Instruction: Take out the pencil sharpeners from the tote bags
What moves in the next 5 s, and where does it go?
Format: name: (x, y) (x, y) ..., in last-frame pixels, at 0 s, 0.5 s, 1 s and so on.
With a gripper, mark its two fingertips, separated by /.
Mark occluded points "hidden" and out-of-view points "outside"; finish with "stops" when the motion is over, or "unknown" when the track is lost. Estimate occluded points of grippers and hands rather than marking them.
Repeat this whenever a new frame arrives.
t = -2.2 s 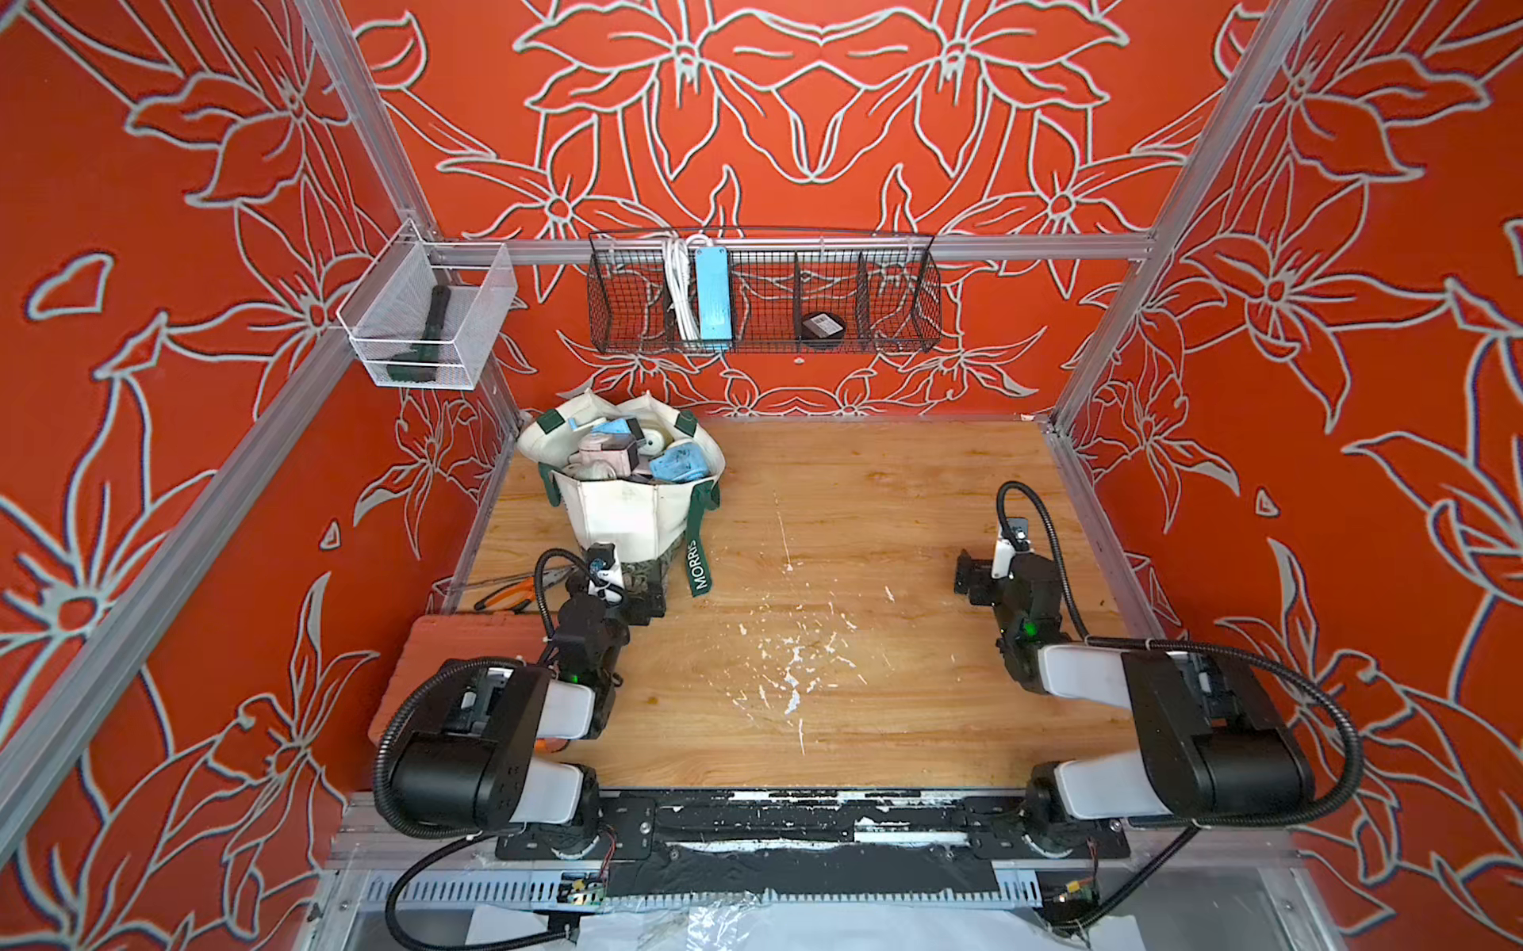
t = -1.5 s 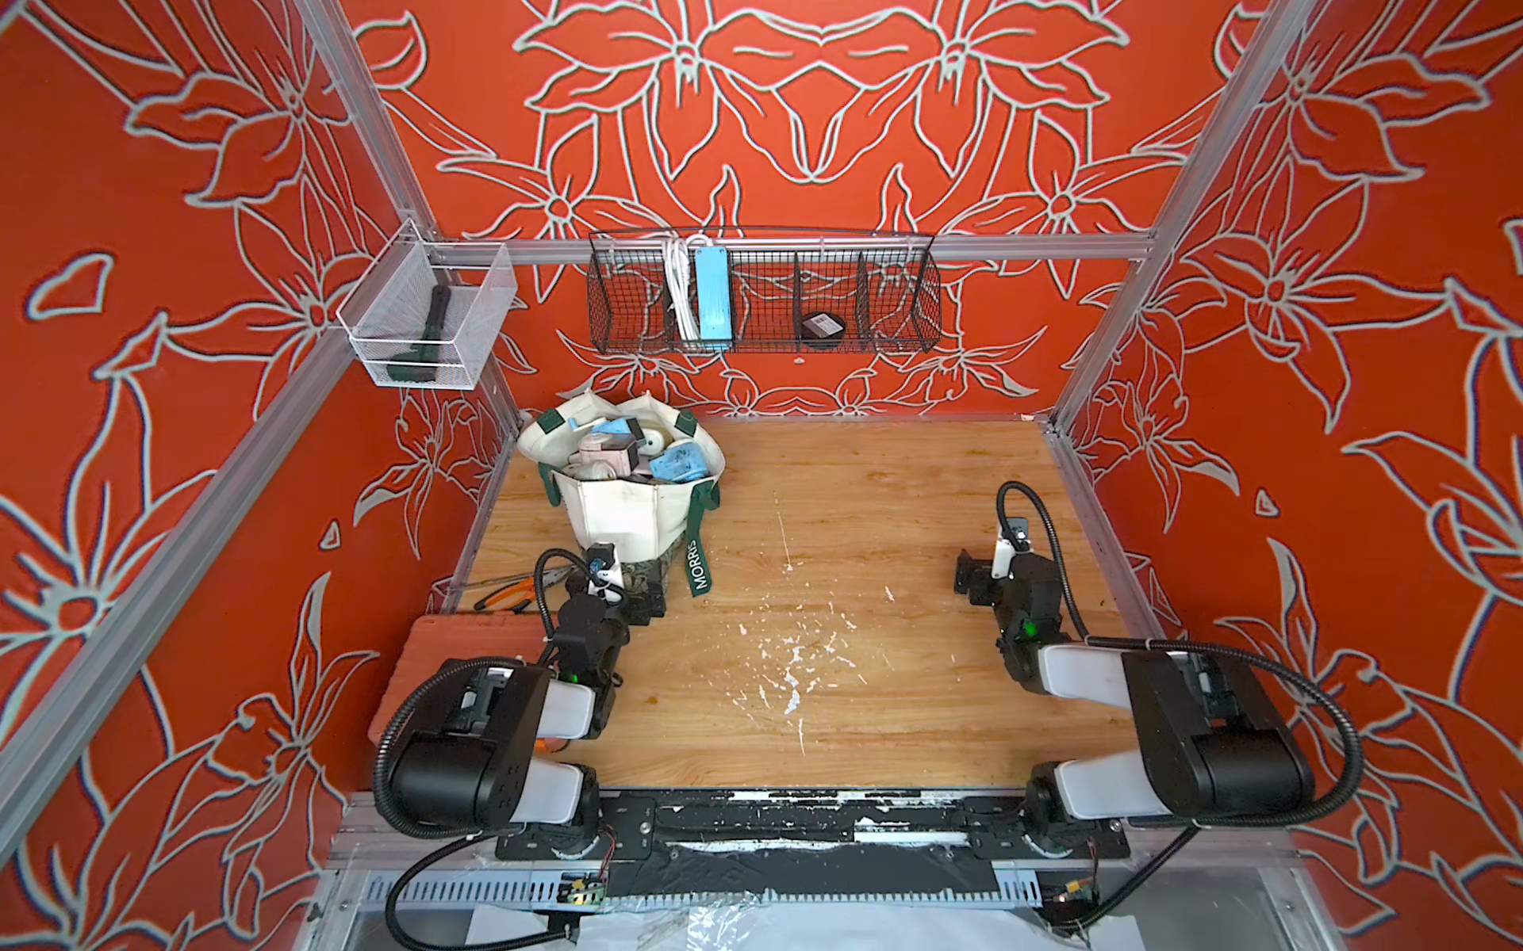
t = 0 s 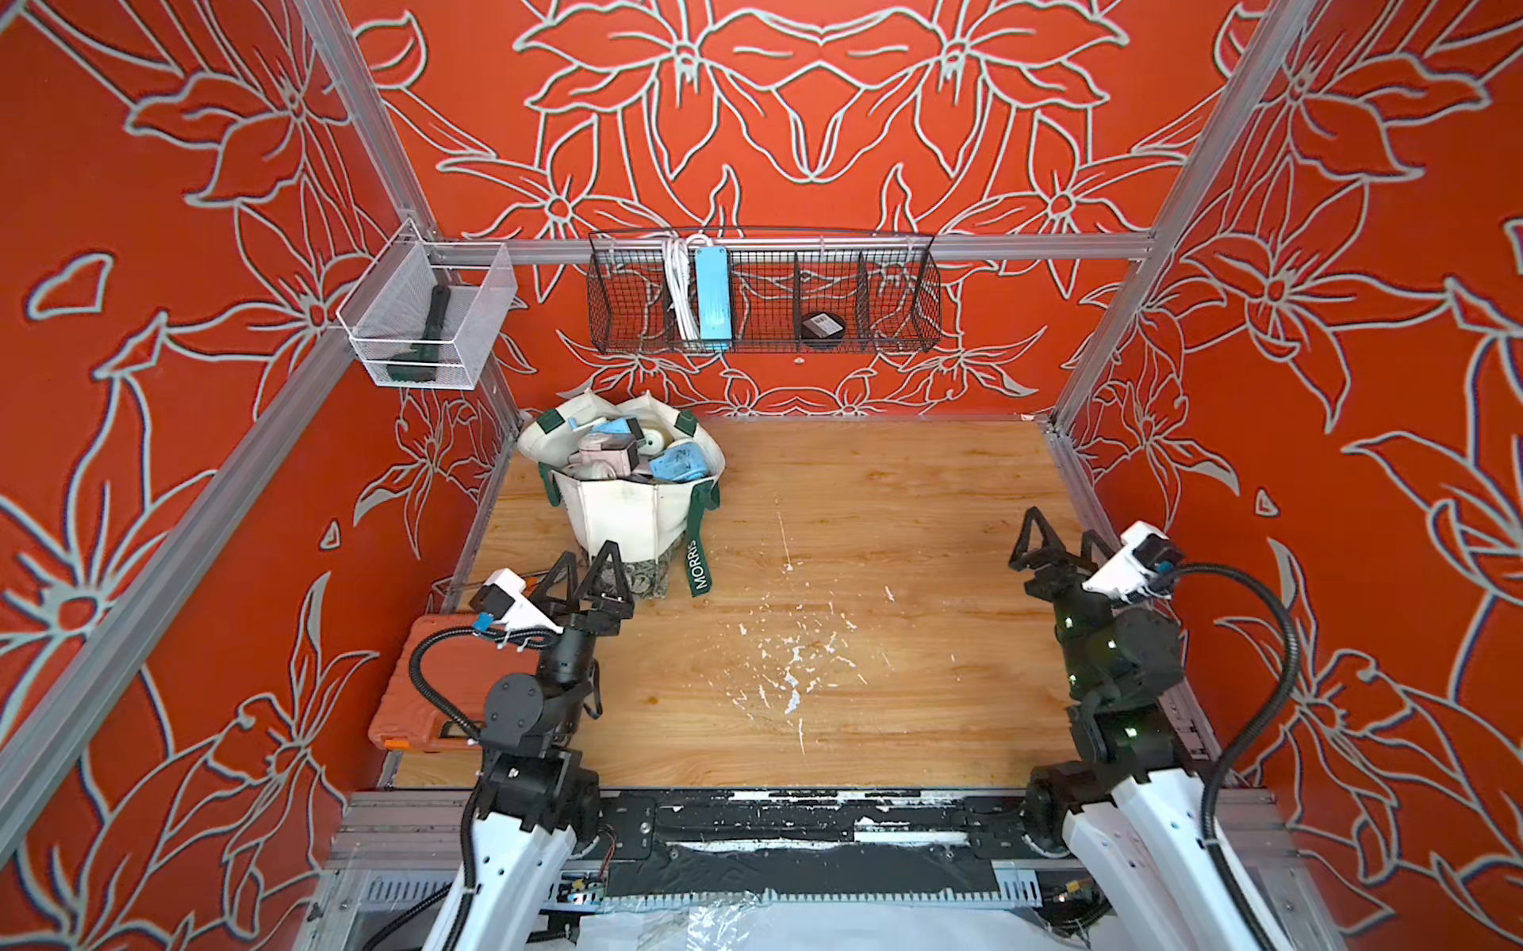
cream tote bag with green straps: (624, 487) (624, 487) (624, 487) (624, 487) (646, 499) (710, 536) (763, 571) (768, 571) (770, 582) (771, 592) (770, 596)
rounded blue pencil sharpener: (681, 464) (681, 464) (681, 464) (681, 464) (700, 478) (761, 524) (815, 563) (818, 565) (823, 574) stops
pink pencil sharpener: (604, 456) (604, 456) (604, 456) (604, 456) (627, 464) (692, 494) (747, 521) (749, 523) (753, 537) (750, 552) (746, 558)
boxy light blue pencil sharpener: (609, 430) (609, 430) (609, 430) (609, 430) (633, 437) (701, 467) (758, 497) (761, 499) (763, 510) (757, 522) (749, 527)
robot's left gripper: (572, 549)/(618, 548) (586, 541)/(642, 536) (582, 558)/(635, 557) (579, 559)/(633, 557) (579, 559)/(634, 557) (606, 534)/(658, 534) (650, 515)/(692, 513) (663, 500)/(696, 496) (684, 506)/(684, 506) (678, 540)/(678, 540) (676, 543)/(676, 543)
robot's right gripper: (1026, 510)/(1079, 531) (870, 492)/(906, 506) (717, 476)/(752, 485) (705, 476)/(730, 484) (724, 494)/(726, 494) (807, 560)/(809, 560) (848, 602)/(849, 602) (852, 604)/(853, 604) (857, 611)/(864, 610) (845, 590)/(875, 577) (776, 553)/(813, 538)

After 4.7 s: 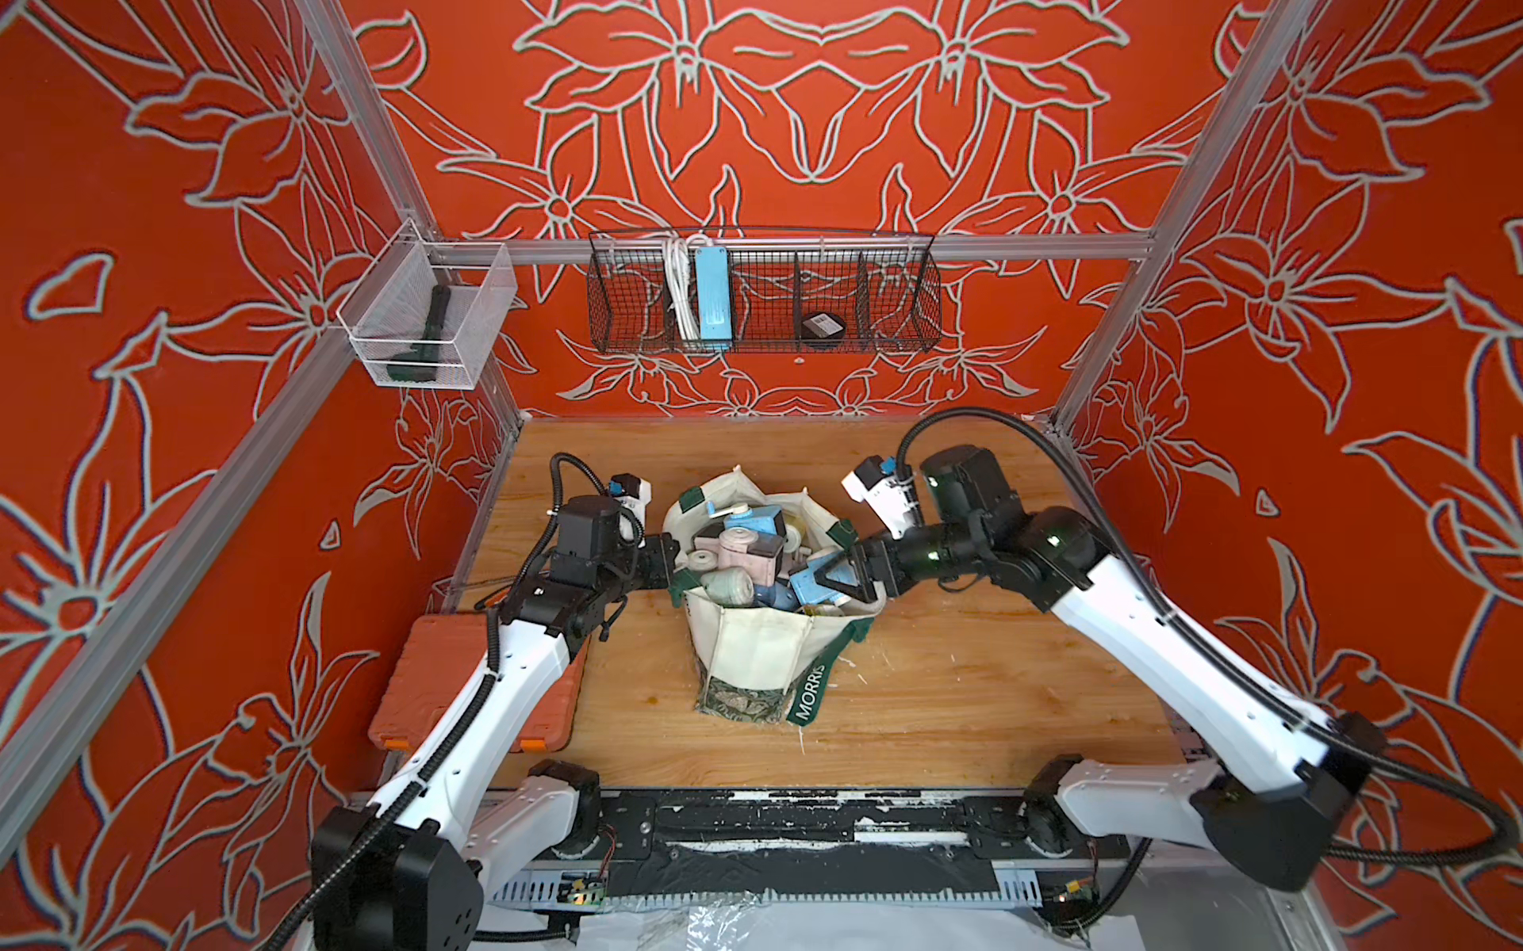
rounded blue pencil sharpener: (823, 580) (819, 582) (816, 582) (809, 582) (797, 582) (795, 580) (794, 578) (800, 580) (790, 576) (781, 573) (775, 572)
pink pencil sharpener: (747, 556) (745, 559) (745, 559) (740, 559) (735, 559) (734, 557) (734, 557) (738, 559) (732, 556) (727, 553) (717, 549)
robot's right gripper: (814, 578)/(846, 561) (790, 554)/(831, 539) (810, 583)/(855, 567) (801, 581)/(836, 569) (794, 579)/(832, 564) (796, 582)/(831, 569) (781, 569)/(807, 557) (796, 579)/(833, 566) (802, 588)/(843, 578) (790, 598)/(815, 594) (775, 591)/(804, 587)

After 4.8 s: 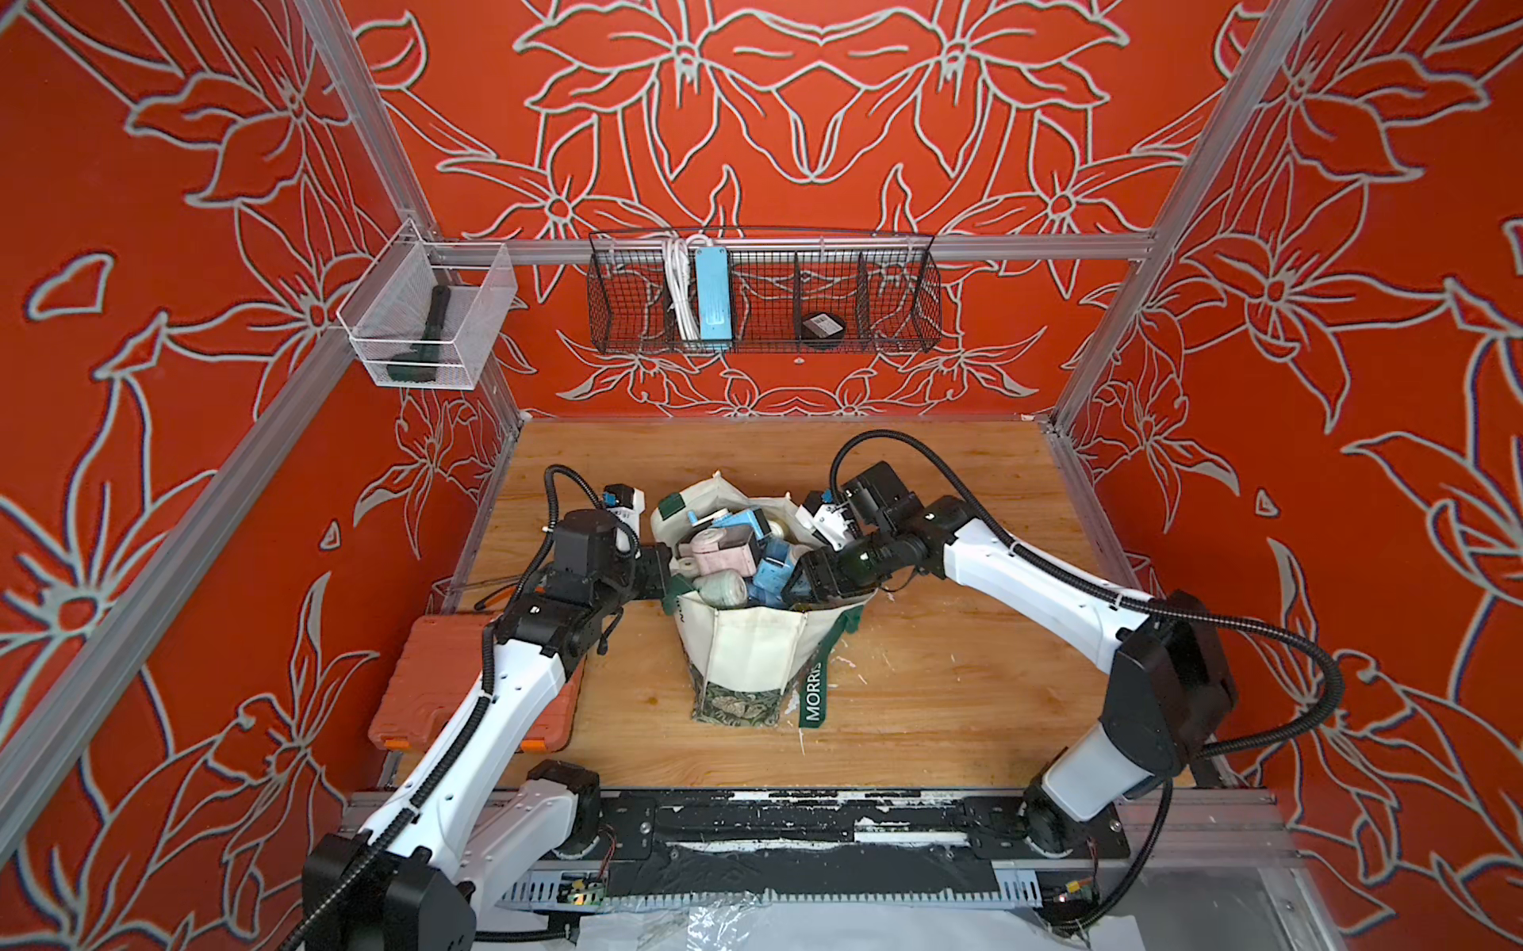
rounded blue pencil sharpener: (776, 571) (773, 574) (770, 574) (770, 562) (774, 540) (814, 520) (915, 486) (920, 500) (925, 515) (921, 521) (916, 524)
robot's right gripper: (781, 598)/(812, 592) (768, 577)/(795, 571) (761, 578)/(792, 560) (751, 569)/(769, 553) (757, 564)/(775, 549) (798, 526)/(824, 514) (916, 491)/(953, 491) (916, 498)/(950, 493) (913, 523)/(945, 516) (904, 529)/(945, 521) (893, 534)/(937, 526)

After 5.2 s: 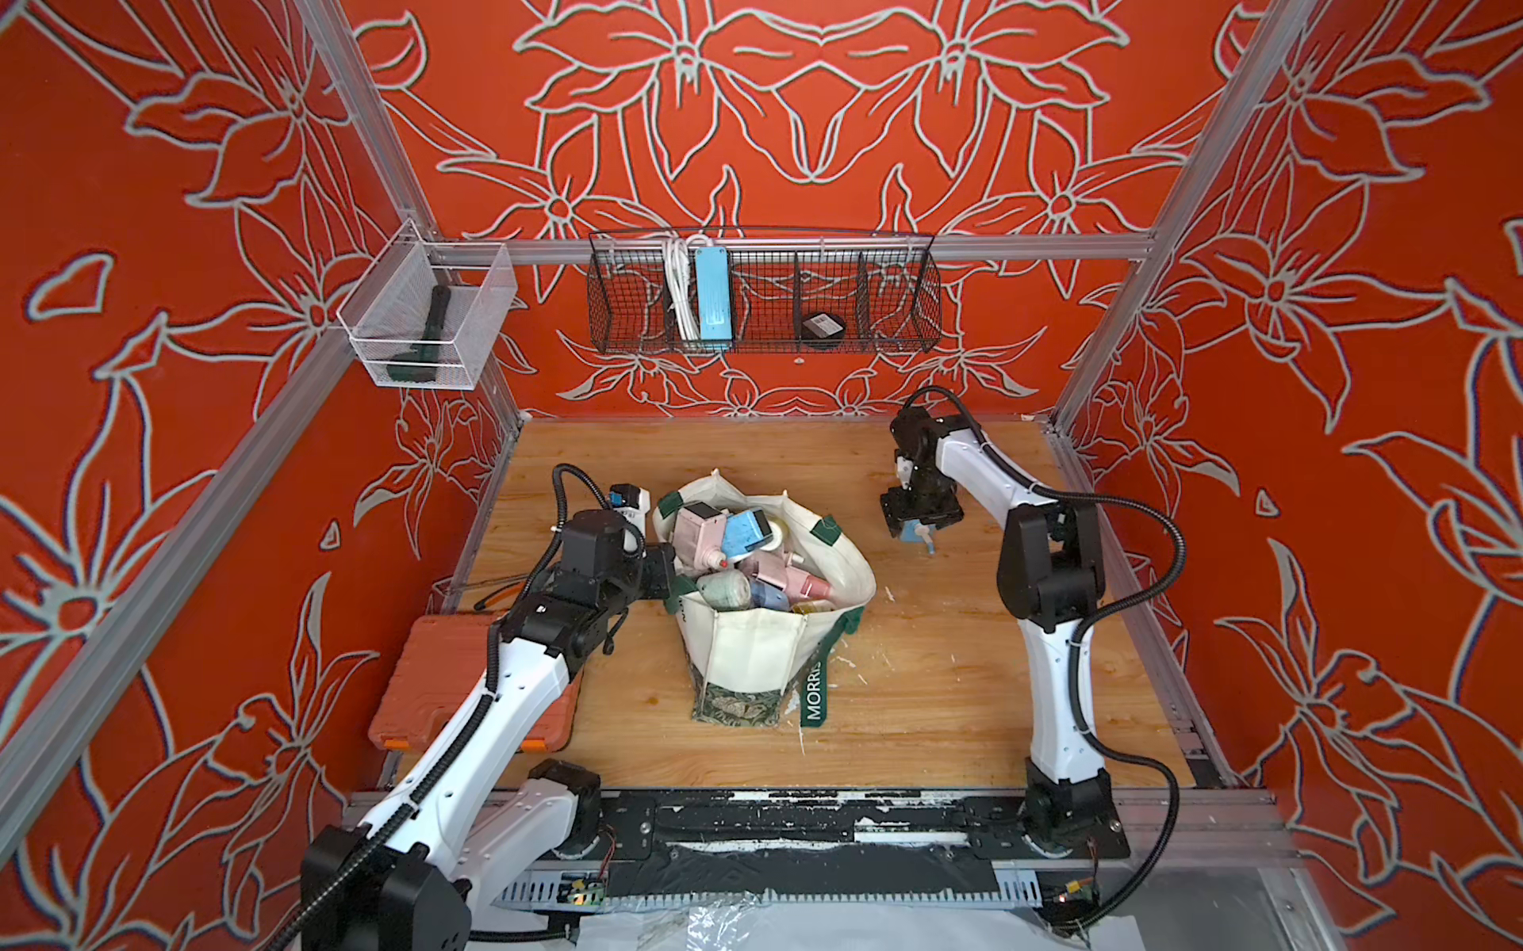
rounded blue pencil sharpener: (914, 525) (894, 496) (874, 466) (862, 458) (855, 466) (852, 468) (852, 468) (852, 468) (852, 468) (852, 468) hidden
pink pencil sharpener: (700, 537) (700, 537) (700, 537) (700, 537) (700, 537) (701, 537) (706, 537) (711, 539) (710, 540) (728, 533) (798, 507)
robot's right gripper: (893, 533)/(936, 527) (894, 523)/(926, 519) (870, 467)/(901, 465) (840, 478)/(869, 474) (839, 486)/(878, 479) (868, 461)/(912, 456) (766, 537)/(798, 524) (698, 540)/(736, 522) (689, 537)/(718, 522) (709, 531)/(733, 517) (800, 487)/(826, 480)

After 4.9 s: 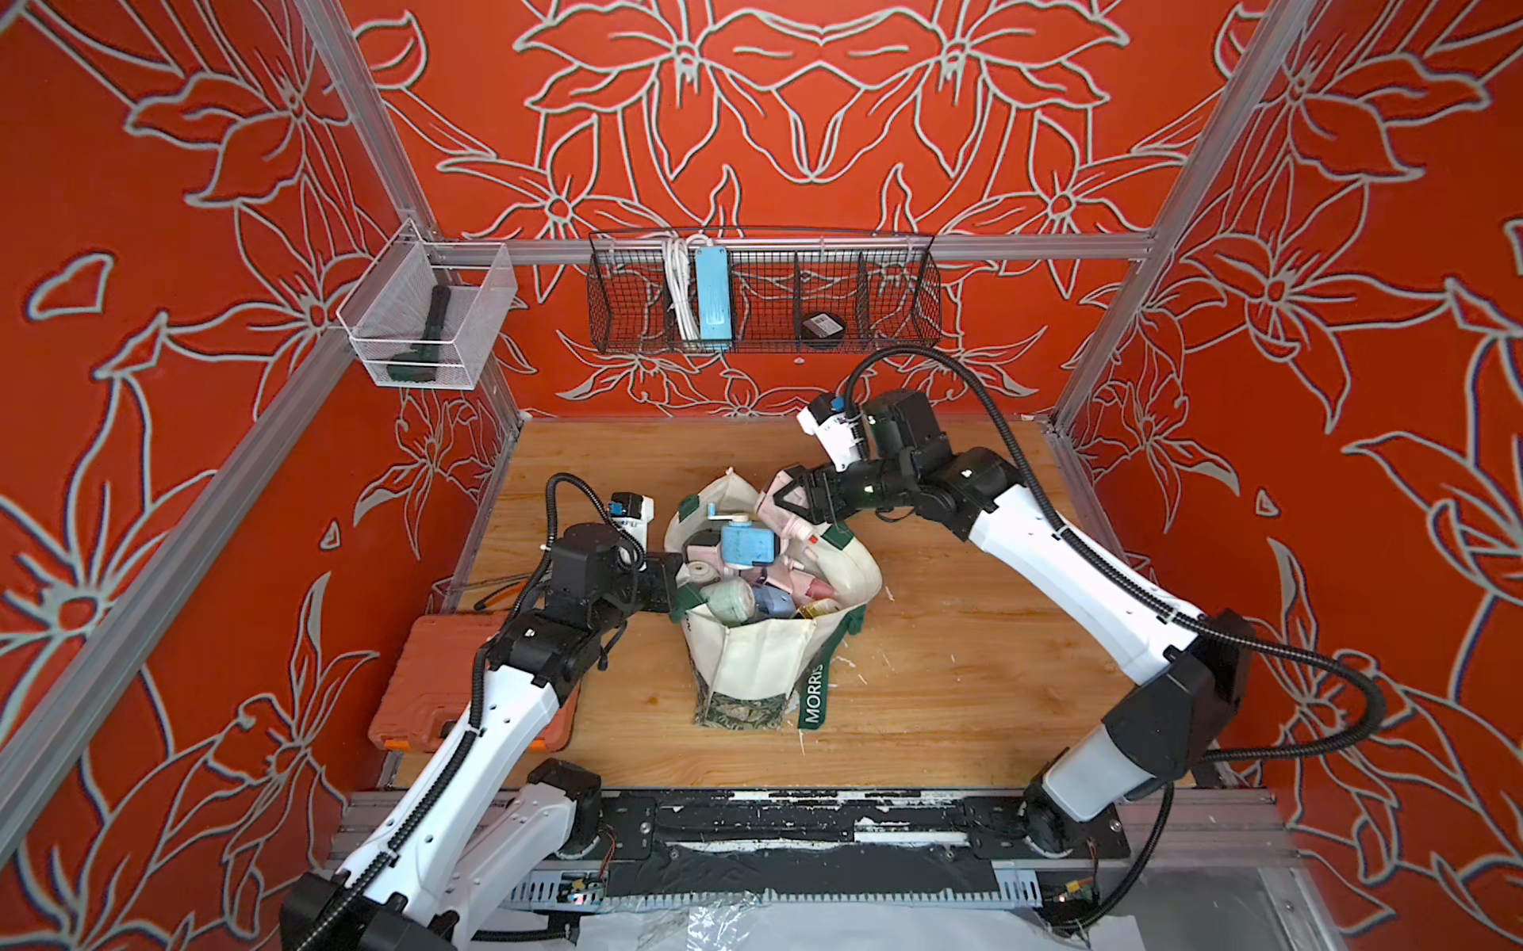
pink pencil sharpener: (785, 504) (849, 520) (900, 534) (906, 542) (929, 544) (939, 544) (940, 544) (942, 544) (942, 544) (942, 544) (923, 538)
robot's right gripper: (776, 498)/(801, 488) (883, 452)/(914, 455) (884, 519)/(912, 527) (887, 521)/(916, 531) (905, 529)/(952, 542) (909, 513)/(964, 516) (909, 538)/(963, 531) (909, 545)/(963, 535) (913, 547)/(966, 535) (912, 548)/(964, 536) (895, 533)/(946, 533)

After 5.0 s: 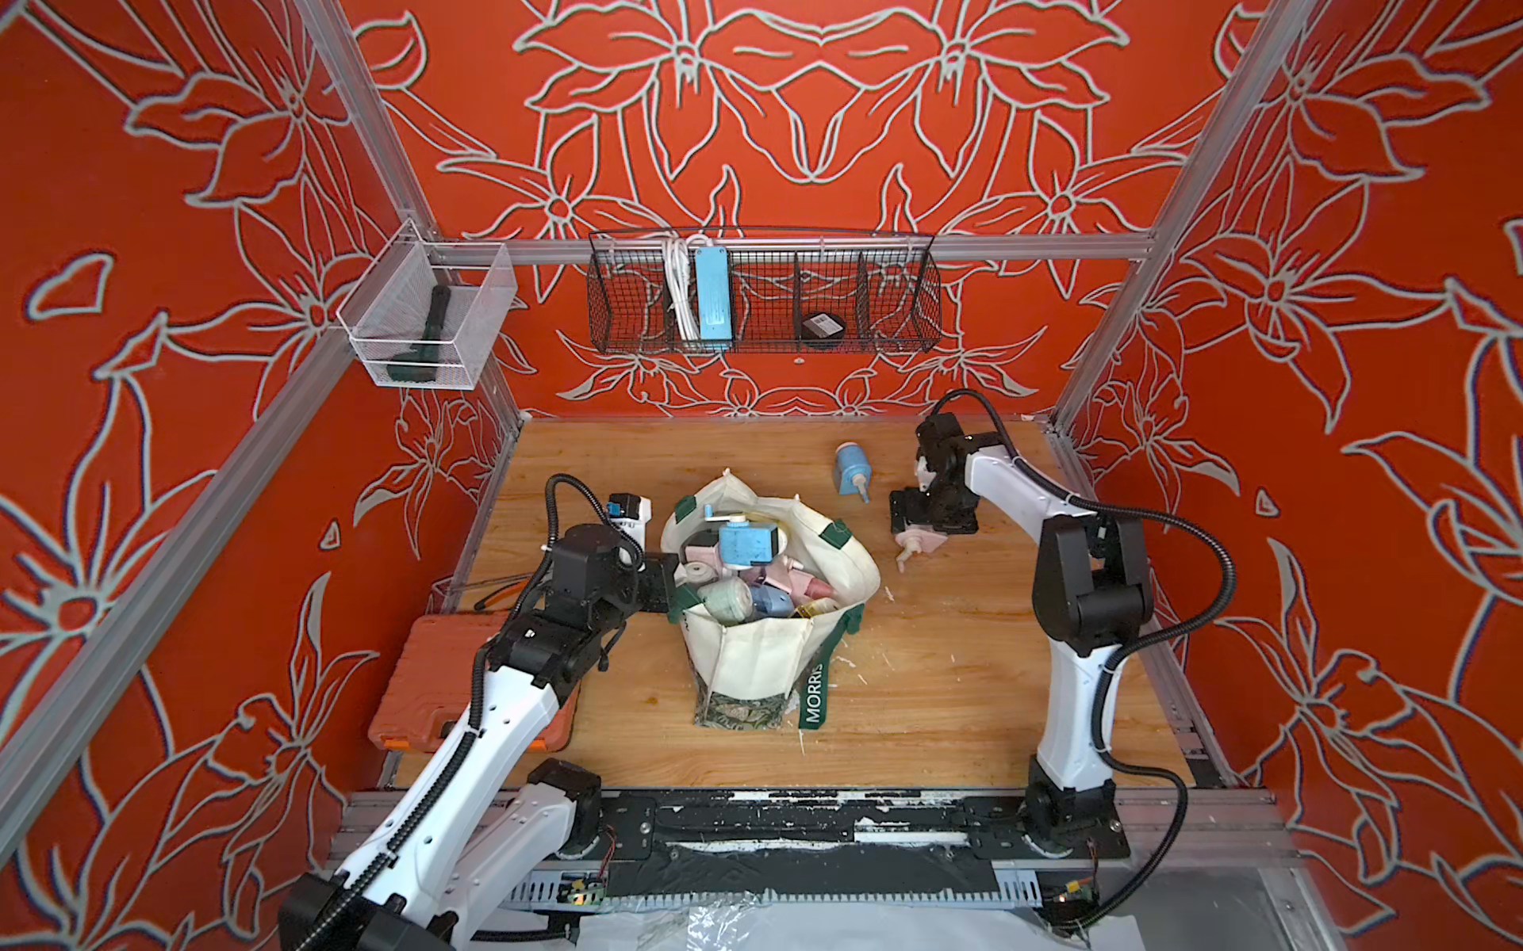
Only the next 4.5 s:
pink pencil sharpener: (921, 537) (907, 516) (892, 485) (888, 482) (886, 480) (889, 480) stops
robot's right gripper: (893, 531)/(943, 533) (892, 498)/(925, 523) (883, 469)/(907, 495) (878, 461)/(899, 488) (878, 462)/(904, 488) (880, 462)/(904, 488) (887, 463)/(909, 494) stops

